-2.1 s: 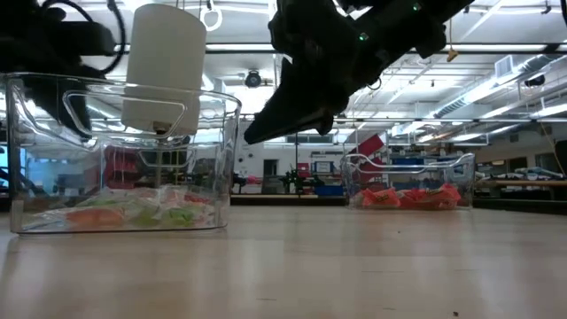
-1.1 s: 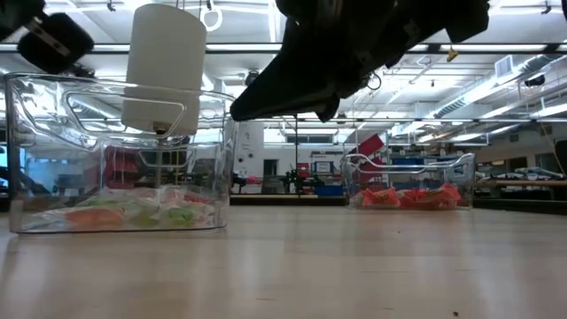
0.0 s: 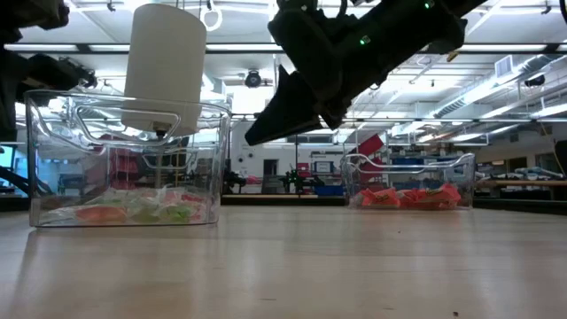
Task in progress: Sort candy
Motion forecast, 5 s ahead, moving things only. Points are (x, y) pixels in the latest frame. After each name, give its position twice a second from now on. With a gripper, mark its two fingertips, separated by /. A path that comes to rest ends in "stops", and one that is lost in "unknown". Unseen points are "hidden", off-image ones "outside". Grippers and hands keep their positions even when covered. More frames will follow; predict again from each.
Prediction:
clear bin with green, orange and pink candies: (131, 163) (117, 163) (106, 164) stops
clear bin with red-wrapped candies: (408, 182) (408, 182) (408, 182) (408, 182) (406, 182) (405, 182) (404, 182) (401, 182) (388, 181) (368, 180) (349, 177)
robot's left gripper: (2, 133)/(2, 133) outside outside (62, 52)/(62, 52) (78, 46)/(78, 46) (85, 45)/(85, 45) stops
robot's right gripper: (250, 143)/(250, 143) (209, 165)/(209, 165) (229, 159)/(229, 159) (328, 102)/(328, 102) (344, 138)/(344, 138) (340, 157)/(340, 157) (345, 156)/(345, 156) (343, 163)/(343, 163) (330, 161)/(330, 161) (318, 157)/(318, 157) (305, 146)/(305, 146)

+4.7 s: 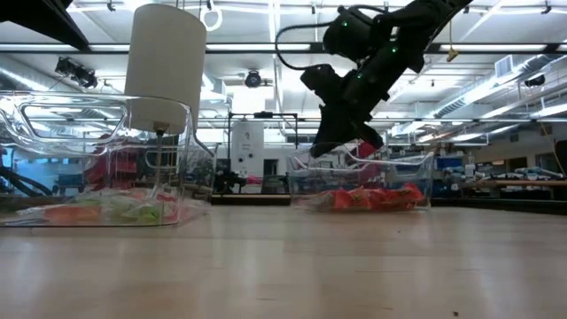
clear bin with green, orange and pink candies: (106, 164) (106, 164) (106, 164) (106, 164) (106, 164) (106, 164) (106, 164) (106, 164) (106, 164) (100, 164) (85, 165)
clear bin with red-wrapped candies: (361, 179) (342, 175) (332, 170) (331, 165) (332, 165) (324, 164) (314, 164) (301, 164) (289, 165) (274, 164) (249, 163)
robot's left gripper: (85, 45)/(85, 45) (85, 45)/(85, 45) (85, 45)/(85, 45) (85, 45)/(85, 45) (83, 46)/(83, 46) (85, 45)/(85, 45) (28, 104)/(28, 104) (21, 115)/(21, 115) (17, 113)/(17, 113) outside outside
robot's right gripper: (312, 154)/(312, 154) (305, 142)/(305, 142) (324, 125)/(324, 125) (385, 100)/(385, 100) (456, 111)/(456, 111) (448, 166)/(448, 166) (398, 171)/(398, 171) (354, 176)/(354, 176) (385, 189)/(385, 189) (347, 187)/(347, 187) (342, 219)/(342, 219)

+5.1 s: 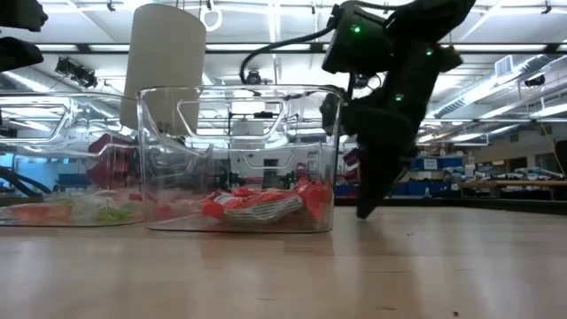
robot's right gripper: (357, 217)/(357, 217) (332, 88)/(332, 88) (346, 71)/(346, 71) (340, 95)/(340, 95) (334, 101)/(334, 101) (337, 112)/(337, 112) (341, 102)/(341, 102) (350, 68)/(350, 68) (363, 76)/(363, 76) (448, 30)/(448, 30) outside

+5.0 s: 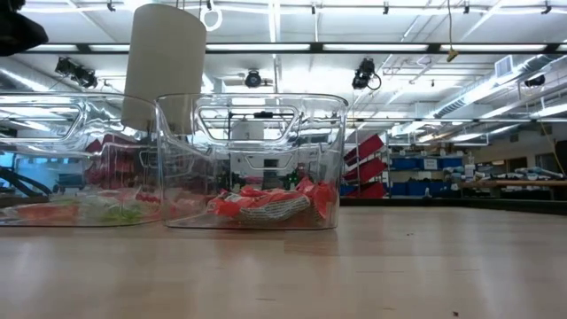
clear bin with yellow and pink candies: hidden hidden hidden (557, 173) (536, 175) (513, 175) (492, 175) (477, 176) (471, 178) stops
robot's left gripper: outside (11, 87)/(11, 87) (19, 85)/(19, 85) (29, 82)/(29, 82) (31, 82)/(31, 82) (31, 82)/(31, 82) (33, 81)/(33, 81) (34, 81)/(34, 81) (36, 81)/(36, 81) (37, 80)/(37, 80) (51, 71)/(51, 71)
robot's right gripper: outside outside outside outside (522, 161)/(522, 161) (462, 171)/(462, 171) (431, 177)/(431, 177) (431, 172)/(431, 172) (439, 169)/(439, 169) (446, 168)/(446, 168) (407, 138)/(407, 138)

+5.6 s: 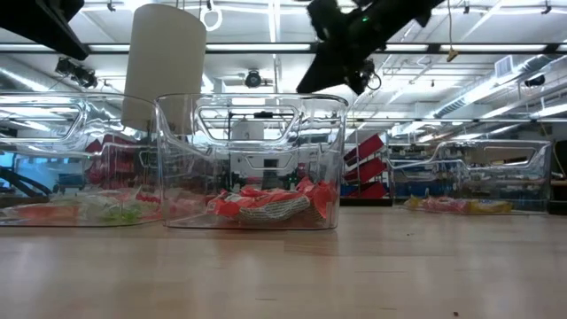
clear bin with red-wrapped candies: (253, 165) (254, 165) (269, 167) (298, 171) (334, 175) (347, 176) (355, 176) (362, 176) (365, 177) stops
robot's left gripper: (84, 56)/(84, 56) (85, 56)/(85, 56) (85, 56)/(85, 56) (86, 55)/(86, 55) (86, 55)/(86, 55) (86, 55)/(86, 55) (86, 55)/(86, 55) (94, 45)/(94, 45) stops
robot's right gripper: (300, 90)/(300, 90) (293, 131)/(293, 131) (319, 151)/(319, 151) (351, 158)/(351, 158) (372, 158)/(372, 158) (380, 156)/(380, 156) (372, 146)/(372, 146) (293, 98)/(293, 98) (285, 136)/(285, 136) (304, 144)/(304, 144) (305, 139)/(305, 139)

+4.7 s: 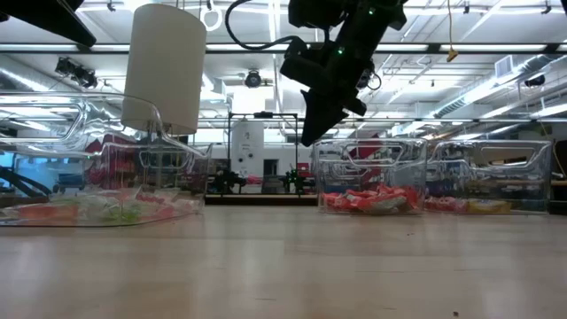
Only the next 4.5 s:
clear bin with green, orange and pink candies: (89, 165) (89, 165) (89, 165) (89, 165) (89, 165) (89, 165) (89, 165) (89, 165) (106, 166) (129, 168)
robot's left gripper: (93, 42)/(93, 42) (93, 42)/(92, 42) (93, 42)/(92, 42) (93, 42)/(92, 42) (86, 42)/(86, 42) (34, 42)/(21, 35) outside outside (33, 165)/(33, 165) (73, 162)/(73, 162)
robot's right gripper: (305, 144)/(305, 144) (309, 136)/(309, 136) (386, 143)/(386, 143) (389, 145)/(389, 145) (391, 83)/(391, 83) (390, 51)/(390, 51) (384, 74)/(384, 74) (381, 75)/(381, 75) stops

